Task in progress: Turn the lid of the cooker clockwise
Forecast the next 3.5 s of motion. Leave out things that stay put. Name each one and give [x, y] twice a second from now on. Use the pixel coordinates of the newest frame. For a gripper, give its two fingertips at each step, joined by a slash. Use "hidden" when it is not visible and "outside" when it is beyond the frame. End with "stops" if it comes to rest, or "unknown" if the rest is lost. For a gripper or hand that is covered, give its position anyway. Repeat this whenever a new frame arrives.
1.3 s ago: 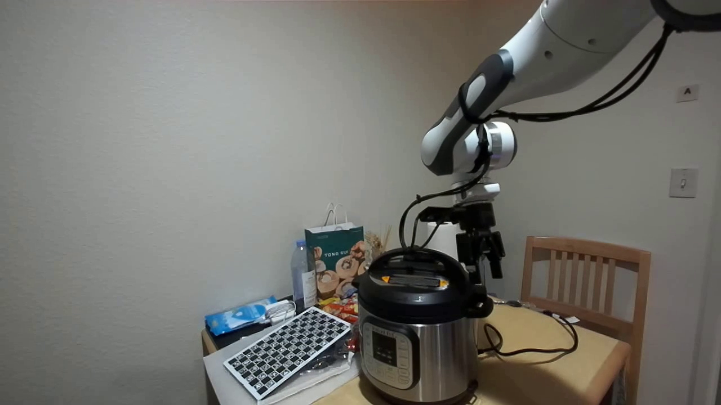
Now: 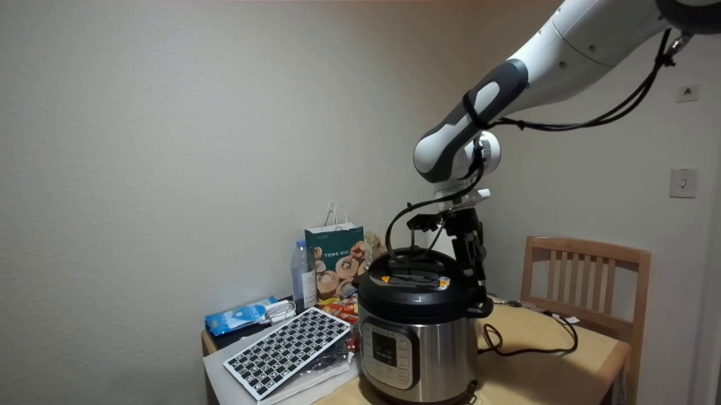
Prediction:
gripper: [474, 287]/[482, 280] [473, 290]/[481, 283] [479, 290]/[482, 288] [477, 284]/[483, 287] [468, 280]/[479, 283] [468, 280]/[479, 283] [468, 263]/[479, 264] [472, 246]/[485, 248]

